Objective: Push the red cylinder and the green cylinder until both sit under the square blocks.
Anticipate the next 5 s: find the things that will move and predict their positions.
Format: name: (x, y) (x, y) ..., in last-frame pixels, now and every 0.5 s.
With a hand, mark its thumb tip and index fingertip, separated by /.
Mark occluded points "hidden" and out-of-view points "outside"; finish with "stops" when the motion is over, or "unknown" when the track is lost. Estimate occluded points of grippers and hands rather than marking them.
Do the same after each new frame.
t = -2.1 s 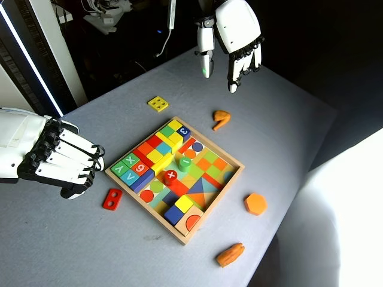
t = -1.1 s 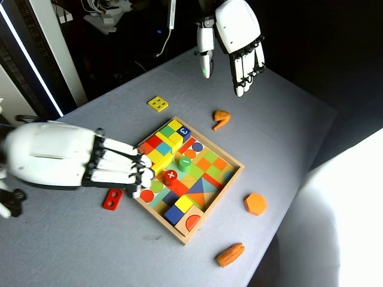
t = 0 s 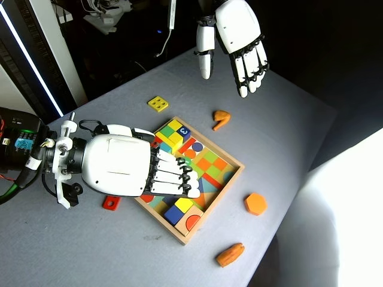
left robot hand: (160, 145)/(191, 171) (162, 144)/(195, 170) (164, 143)/(198, 169) (164, 145)/(197, 170) (165, 146)/(197, 170) (155, 155)/(188, 183) (145, 160)/(178, 192) (136, 157)/(169, 189) (133, 158)/(166, 190) (133, 158)/(166, 190) (138, 155)/(172, 186)

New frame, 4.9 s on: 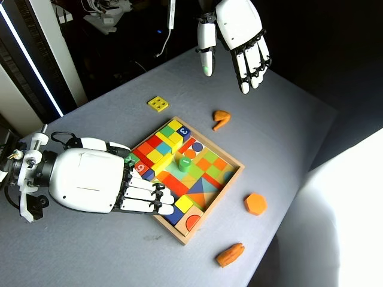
left robot hand: (134, 158)/(168, 190) (156, 144)/(190, 171) (170, 137)/(204, 163) (179, 135)/(211, 161) (188, 133)/(218, 160) (182, 137)/(213, 164) (177, 141)/(208, 169) (170, 145)/(202, 173) (159, 149)/(190, 177) (150, 151)/(181, 178) (150, 144)/(183, 167)

